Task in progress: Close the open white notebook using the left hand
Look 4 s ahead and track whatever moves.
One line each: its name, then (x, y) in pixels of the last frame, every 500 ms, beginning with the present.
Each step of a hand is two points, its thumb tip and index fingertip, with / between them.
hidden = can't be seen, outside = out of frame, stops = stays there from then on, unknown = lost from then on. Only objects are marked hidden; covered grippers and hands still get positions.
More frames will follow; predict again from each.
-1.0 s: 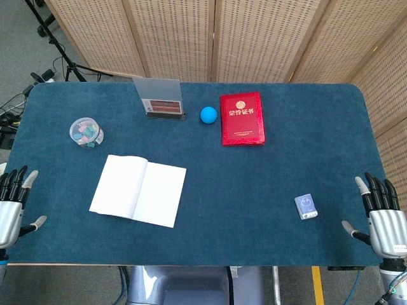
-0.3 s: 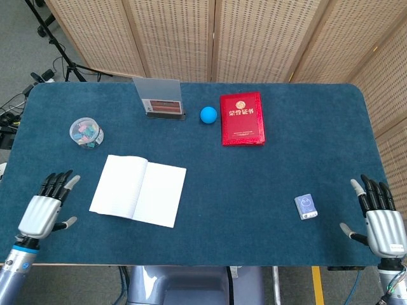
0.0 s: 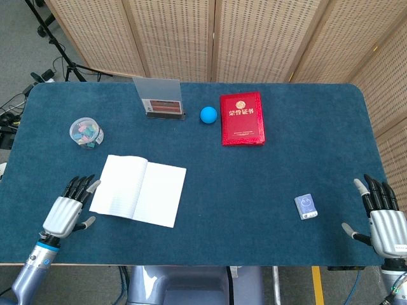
white notebook: (139, 190) (139, 190) (139, 190) (139, 189) (137, 185) (142, 183) (155, 184) (164, 190) (165, 191)
left robot hand: (94, 218)/(99, 181) (111, 217)/(117, 186) (115, 219)/(120, 187) (115, 214)/(119, 183) (114, 207)/(122, 181) (122, 206)/(139, 192) (142, 213)/(161, 211) (147, 216)/(174, 209) (109, 198)/(117, 169)

